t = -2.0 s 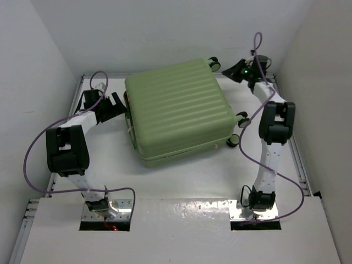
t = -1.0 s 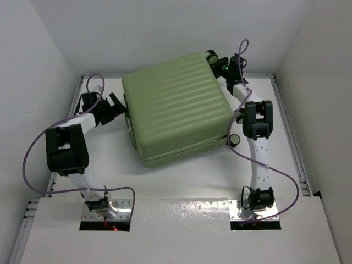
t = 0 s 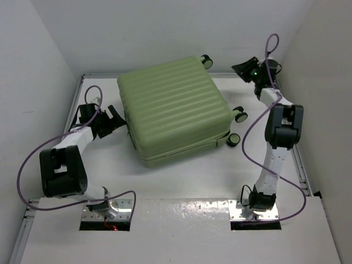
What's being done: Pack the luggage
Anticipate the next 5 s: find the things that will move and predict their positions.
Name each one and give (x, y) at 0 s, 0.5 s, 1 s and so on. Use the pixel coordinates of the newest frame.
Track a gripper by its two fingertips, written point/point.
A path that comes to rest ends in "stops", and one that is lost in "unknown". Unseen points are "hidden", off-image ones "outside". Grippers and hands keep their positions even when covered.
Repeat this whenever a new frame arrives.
green hard-shell suitcase: (176, 111) (176, 111) (176, 111) (176, 111) (176, 111) (176, 111) (175, 110) (171, 108) (169, 99) (167, 89) (166, 85)
robot's left gripper: (112, 130)/(125, 122) (118, 134)/(132, 127) (121, 133)/(132, 129) (131, 130)/(132, 129) (131, 129)/(132, 129) (131, 129)/(132, 129) (130, 129)/(131, 129) (122, 123)/(123, 122) (122, 110)/(123, 110) (122, 103)/(123, 103) (121, 101)/(122, 100)
robot's right gripper: (233, 67)/(235, 70) (246, 88)/(251, 89) (241, 124)/(245, 123) (221, 142)/(223, 141) (213, 148)/(219, 145) (210, 146)/(214, 144) (214, 143)/(214, 143) (222, 143)/(222, 143) (221, 128)/(221, 128) (220, 102)/(220, 102) (207, 78)/(207, 78)

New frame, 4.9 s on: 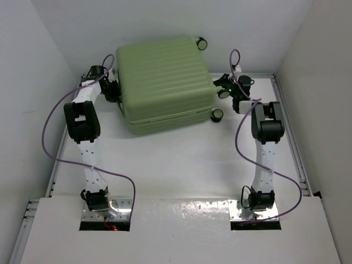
green hard-shell suitcase: (166, 85) (166, 85) (163, 85) (154, 99) (153, 100) (157, 101) (164, 103) (170, 105) stops
robot's left gripper: (121, 101)/(122, 101) (111, 99)/(123, 96) (89, 79)/(103, 72) (89, 99)/(100, 90) (108, 89)/(117, 81) (88, 95)/(98, 86) (88, 119)/(97, 107) (104, 104)/(114, 93) (97, 101)/(108, 90) (107, 116)/(121, 108) (111, 135)/(125, 126)
robot's right gripper: (210, 83)/(210, 83) (205, 86)/(209, 87) (206, 110)/(209, 112) (190, 158)/(192, 158) (219, 137)/(225, 135) (233, 77)/(237, 80) (198, 80)/(202, 82) (216, 101)/(220, 104) (219, 99)/(224, 103) (262, 107)/(267, 110) (215, 140)/(215, 140)

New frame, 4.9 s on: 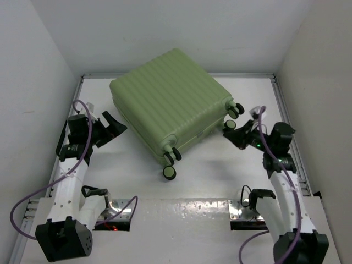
green hard-shell suitcase: (171, 107) (168, 104) (162, 98) (155, 91) stops
robot's left gripper: (112, 135)/(125, 126) (109, 132)/(123, 123) (107, 131)/(120, 121) (107, 131)/(119, 119) (108, 123)/(121, 113) (133, 138)/(145, 129) (145, 132)/(158, 123) (152, 132)/(159, 127) (151, 132)/(158, 126) stops
robot's right gripper: (224, 133)/(224, 133) (195, 149)/(195, 149) (182, 131)/(182, 131) (173, 123)/(173, 123) (173, 120)/(177, 118) (204, 117)/(210, 115) (207, 120)/(212, 118) (203, 120)/(209, 118) (193, 123)/(200, 119) (187, 113)/(193, 110) (188, 112)/(188, 112)

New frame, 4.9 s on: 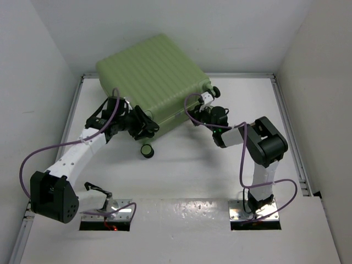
green hard-shell suitcase: (153, 89) (150, 89) (147, 88) (143, 87) (142, 87) (141, 87) (141, 87) (141, 87) (144, 92) (151, 101) (146, 101)
robot's left gripper: (151, 132)/(157, 125) (143, 131)/(148, 124) (134, 129)/(139, 123) (125, 128)/(130, 122) (120, 127)/(125, 121) (118, 127)/(129, 122) (100, 113)/(120, 116) (66, 99)/(81, 89) (96, 92)/(105, 87) (111, 89)/(122, 84) (71, 76)/(89, 76)
robot's right gripper: (188, 112)/(188, 112) (201, 107)/(201, 107) (206, 99)/(206, 99) (195, 86)/(195, 86) (183, 72)/(183, 71) (203, 94)/(209, 94) (199, 100)/(203, 103) (189, 106)/(193, 108) (189, 128)/(191, 129) (189, 158)/(192, 158) (194, 148)/(197, 145)

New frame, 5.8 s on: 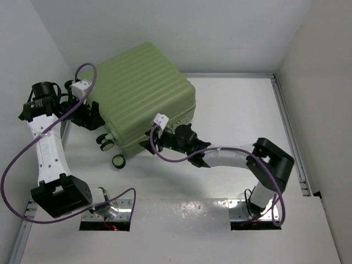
green hard-shell suitcase: (138, 100) (138, 100) (138, 100) (138, 100) (138, 100) (138, 100) (136, 99) (134, 92) (132, 85) (129, 83) (127, 82)
robot's left gripper: (90, 114)/(104, 122) (102, 119)/(113, 134) (107, 133)/(118, 146) (111, 142)/(117, 149) (111, 142)/(117, 149) (111, 142)/(117, 148) (111, 143)/(116, 148) (99, 135)/(106, 140) (86, 125)/(95, 127) (79, 125)/(90, 126) (75, 122)/(85, 122)
robot's right gripper: (141, 141)/(146, 133) (183, 125)/(191, 120) (182, 130)/(191, 125) (167, 137)/(174, 133) (163, 127)/(168, 125) (173, 124)/(173, 124) (183, 118)/(183, 118) (192, 110)/(192, 110) (190, 96)/(190, 96) (197, 88)/(199, 87) (193, 100)/(195, 95)

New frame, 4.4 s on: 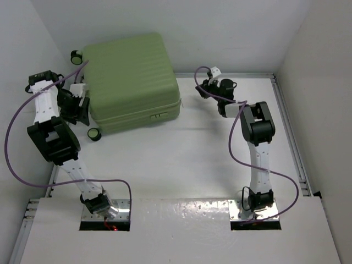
green hard-shell suitcase: (129, 83) (127, 82) (126, 82) (124, 81) (122, 80) (119, 78) stops
robot's left gripper: (79, 125)/(90, 126) (75, 122)/(85, 123) (74, 121)/(84, 122) (73, 119)/(83, 120) (70, 116)/(80, 117) (62, 109)/(73, 110) stops
robot's right gripper: (197, 87)/(199, 86) (194, 100)/(197, 95) (178, 103)/(181, 95) (174, 100)/(176, 95) (171, 101)/(172, 98) (164, 99)/(164, 99) (162, 99)/(162, 98) (162, 98)/(162, 98) (188, 71)/(188, 71) (206, 92)/(210, 90) (174, 104)/(178, 97)

